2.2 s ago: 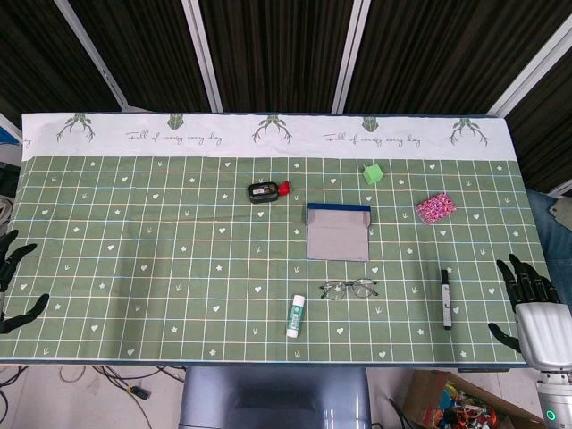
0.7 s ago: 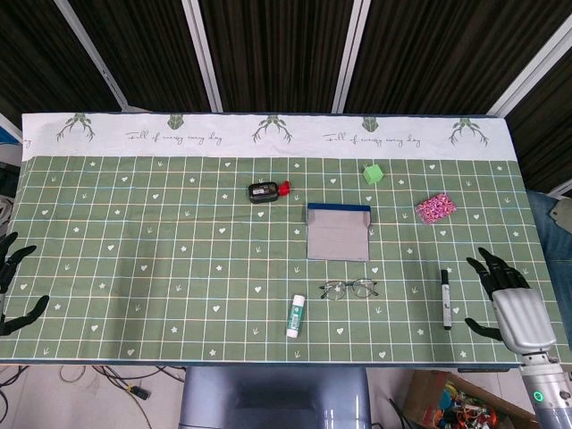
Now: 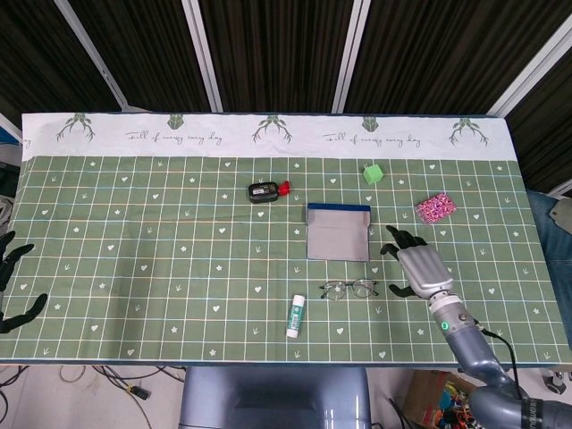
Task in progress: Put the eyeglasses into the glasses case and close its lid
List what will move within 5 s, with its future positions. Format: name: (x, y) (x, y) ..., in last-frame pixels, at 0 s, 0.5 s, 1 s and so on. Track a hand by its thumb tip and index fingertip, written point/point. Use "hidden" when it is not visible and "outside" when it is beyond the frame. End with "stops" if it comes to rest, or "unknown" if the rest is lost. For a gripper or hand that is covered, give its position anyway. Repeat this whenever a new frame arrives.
thin-framed eyeglasses: (349, 289) (349, 289) (349, 289) (349, 289) (349, 288) (349, 287) (349, 287) (349, 287) (349, 287) (347, 287) (346, 276)
right robot hand: (390, 286)/(382, 253) (368, 287)/(362, 263) (353, 288)/(349, 271) (348, 289)/(346, 277) (343, 288)/(343, 279) (346, 286)/(346, 279) (348, 285)/(348, 280) (347, 285)/(348, 281) (347, 285)/(347, 281) (345, 285)/(345, 280) (344, 273)/(344, 268)

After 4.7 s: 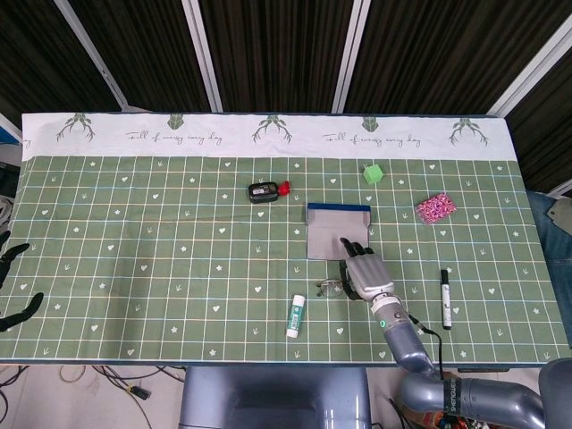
thin-framed eyeglasses: (346, 287) (347, 269) (349, 238) (350, 225) (348, 225) (344, 224) (341, 223) stops
right robot hand: (343, 284)/(343, 280) (344, 265)/(345, 261) (348, 235)/(349, 231) (348, 223)/(349, 219) (345, 223)/(346, 219) (342, 222)/(343, 219) (339, 222)/(340, 218) (337, 221)/(338, 217) (336, 221)/(337, 217) (335, 221)/(335, 214) (334, 227)/(329, 205)

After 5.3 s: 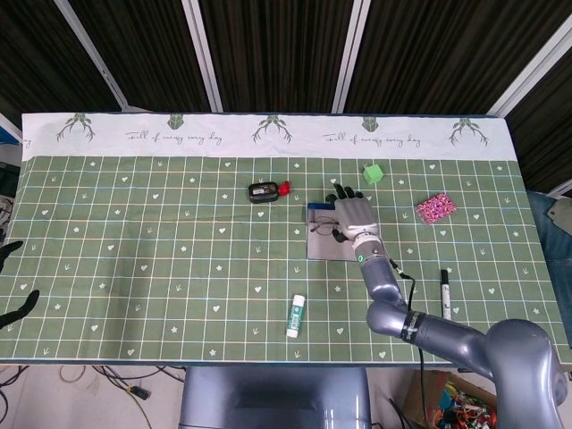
thin-framed eyeglasses: (339, 226) (339, 226) (339, 226) (339, 226) (339, 226) (339, 226) (339, 226) (341, 225) (341, 222) (342, 219) (344, 216)
right robot hand: (333, 231)/(326, 199) (340, 255)/(328, 217) (349, 260)/(339, 223) (352, 259)/(344, 223) (351, 257)/(343, 223) (348, 257)/(340, 223) (346, 256)/(338, 223) (349, 256)/(341, 223) (349, 253)/(341, 219) (350, 248)/(343, 215) (351, 245)/(345, 212)

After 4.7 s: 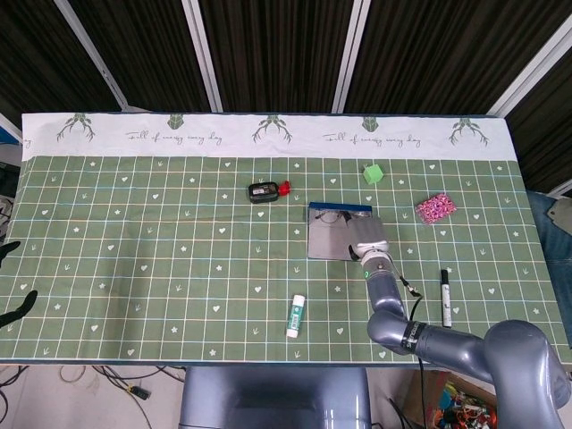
right robot hand: (350, 246)/(344, 213) (352, 244)/(346, 211) (347, 258)/(338, 213) (344, 268)/(334, 216) (345, 269)/(336, 219) (345, 263)/(338, 218) (345, 257)/(339, 220) (348, 260)/(341, 223) (349, 262)/(343, 223) (349, 260)/(343, 222) (349, 256)/(343, 220)

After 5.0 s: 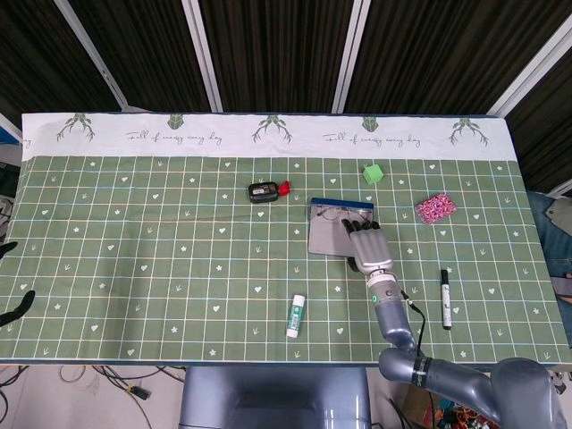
thin-framed eyeglasses: (344, 214) (342, 206) (341, 203) (341, 203) (341, 203) (341, 203) (341, 203) (342, 226) (342, 233) (342, 230) (343, 223)
blue glasses case with grey lining: (341, 228) (340, 216) (339, 209) (339, 210) (339, 207) (339, 207) (339, 209) (339, 229) (340, 233) (340, 228) (342, 220)
right robot hand: (349, 256)/(343, 220) (350, 241)/(346, 208) (352, 226)/(349, 195) (346, 229)/(344, 206) (341, 224)/(341, 211) (341, 224)/(341, 217) (340, 228)/(341, 220) (346, 246)/(346, 236) (347, 244)/(346, 234) (348, 238)/(347, 226) (350, 228)/(349, 213)

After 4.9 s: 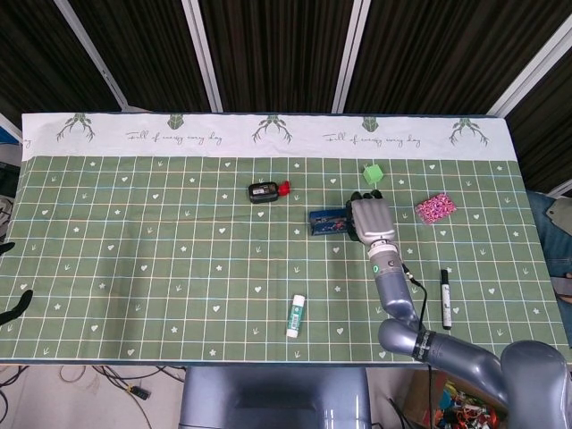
blue glasses case with grey lining: (341, 221) (347, 217) (348, 213) (353, 209) stops
right robot hand: (349, 229)/(348, 215) (355, 223)/(352, 206) (356, 219)/(354, 200) (361, 214)/(358, 191) (370, 209)/(367, 173) (368, 214)/(366, 172) (366, 222)/(364, 178) (367, 221)/(366, 185) (367, 219)/(368, 187) (365, 219)/(366, 188) (364, 220)/(364, 189)

